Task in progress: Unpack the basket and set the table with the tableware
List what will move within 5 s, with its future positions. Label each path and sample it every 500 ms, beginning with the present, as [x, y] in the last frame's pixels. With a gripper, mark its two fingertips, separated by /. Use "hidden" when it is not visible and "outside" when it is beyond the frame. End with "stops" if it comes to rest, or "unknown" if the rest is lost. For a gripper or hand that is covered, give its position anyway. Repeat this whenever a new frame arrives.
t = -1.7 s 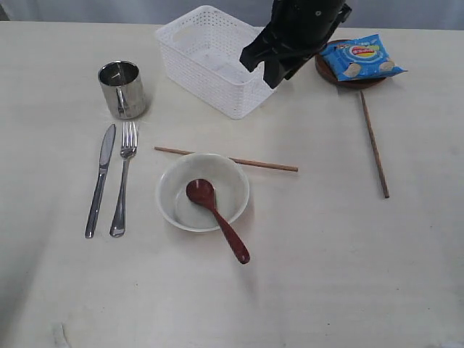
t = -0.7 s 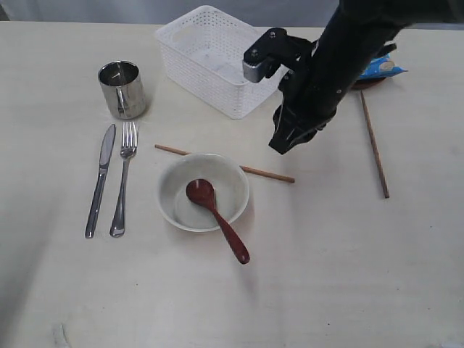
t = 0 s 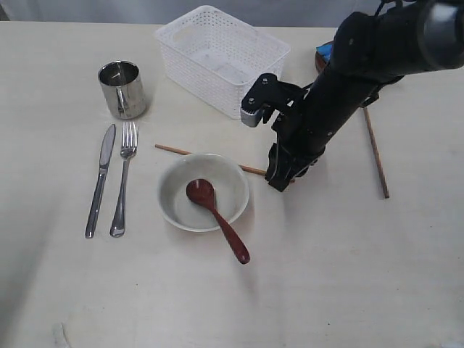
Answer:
wooden chopstick: [225, 163] [230, 162] [231, 152] [210, 132] [190, 183] [190, 179] [189, 178] [190, 179] [190, 181] stops
robot's right gripper: [270, 182]/[277, 169] [272, 183]/[276, 176] [288, 170]/[289, 167] [260, 155]/[261, 151] [260, 191]/[260, 187] [260, 194]/[260, 191] [259, 189]/[260, 185] [259, 192]/[259, 188] [257, 193]/[258, 187] [256, 193]/[258, 173] [333, 87]/[350, 76]

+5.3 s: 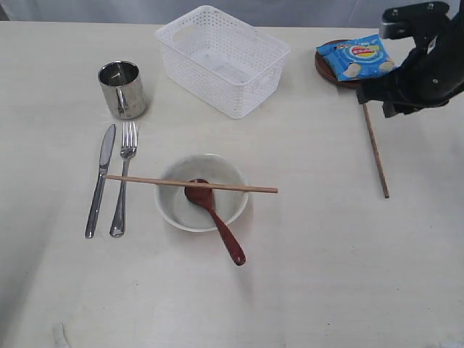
wooden chopstick: [374, 144] [374, 144] [376, 149] [296, 83] [190, 165] [186, 185] [185, 183] [183, 183] [183, 189] stops
robot's right gripper: [384, 111]/[403, 108] [370, 147]/[387, 146] [376, 155]/[379, 155] [295, 97]/[298, 95] [208, 185]/[208, 181] [210, 188]/[210, 184] [207, 186]/[208, 182] [204, 189]/[205, 185] [204, 194]/[205, 191] stops

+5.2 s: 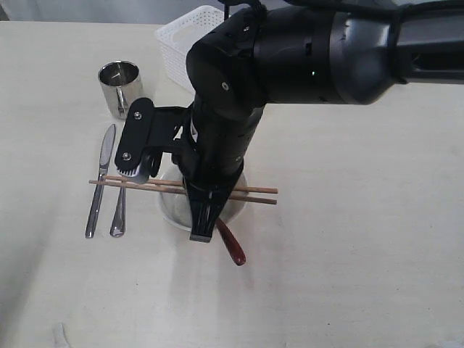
wooden chopstick: [183, 192] [181, 204] [181, 204] [181, 204] [181, 203] [182, 201] [184, 193] stops
white plastic basket: [222, 62] [222, 62] [222, 62] [222, 62] [222, 62] [222, 62] [222, 62] [222, 62] [222, 62] [222, 62] [231, 50]
robot's right gripper: [203, 197]/[204, 193] [205, 201]/[208, 180] [199, 186]/[204, 164] [177, 220]/[183, 202] [184, 221]/[184, 221] [191, 218]/[191, 218] [201, 201]/[201, 201] [196, 172]/[196, 172] [301, 55]/[301, 55] outside [253, 32]/[275, 25]

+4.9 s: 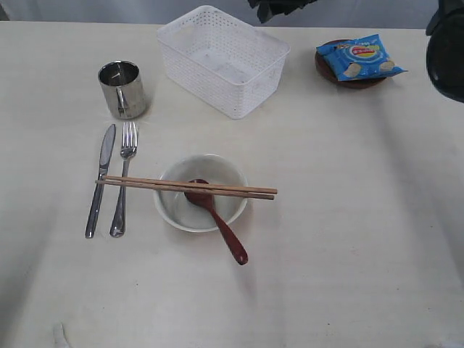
white plastic basket: [222, 62] [267, 4] [412, 15] [436, 40] [395, 41] [328, 49] [306, 55] [308, 53] [329, 41] [317, 80] [316, 80]
blue chip bag: [360, 59] [360, 59] [360, 59] [360, 59] [321, 58] [248, 68] [207, 76] [188, 80] stops
brown wooden plate: [352, 65] [352, 65] [352, 65] [352, 65] [316, 64] [250, 73] [213, 81] [196, 86] stops
robot's right gripper: [256, 18]/[280, 10] outside outside outside [426, 46]/[427, 46] [353, 43]/[354, 43] [322, 52]/[323, 51] [368, 17]/[369, 16] [365, 40]/[366, 40] [354, 86]/[356, 86] [353, 93]/[354, 93]

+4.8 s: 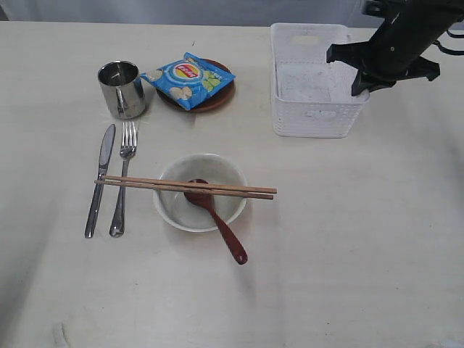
white plastic basket: [317, 80] [313, 80] [307, 83] stops
robot's right gripper: [354, 93]/[356, 93] [349, 95]/[350, 95] [340, 97]/[341, 97] [327, 95]/[353, 100] outside outside outside outside outside outside outside

